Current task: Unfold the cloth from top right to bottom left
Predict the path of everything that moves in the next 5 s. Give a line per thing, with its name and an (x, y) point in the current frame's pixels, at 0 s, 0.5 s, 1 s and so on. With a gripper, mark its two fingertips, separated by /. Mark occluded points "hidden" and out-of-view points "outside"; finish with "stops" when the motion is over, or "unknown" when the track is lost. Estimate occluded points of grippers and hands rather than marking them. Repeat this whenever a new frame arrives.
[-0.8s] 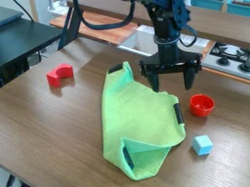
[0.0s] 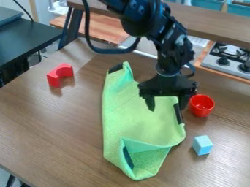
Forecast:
green cloth: (139, 121) (139, 121) (139, 121) (139, 121) (139, 121) (138, 122) (136, 123) (121, 125) (112, 126) (105, 125) (102, 125)
black robot gripper: (152, 111)/(182, 110) (155, 119)/(184, 118) (160, 122)/(185, 122) (166, 122)/(183, 123) (171, 122)/(178, 122) (143, 116)/(151, 116) (109, 112)/(116, 112) (75, 99)/(82, 99) (55, 100)/(61, 99) (39, 104)/(45, 103) (31, 107)/(38, 106)

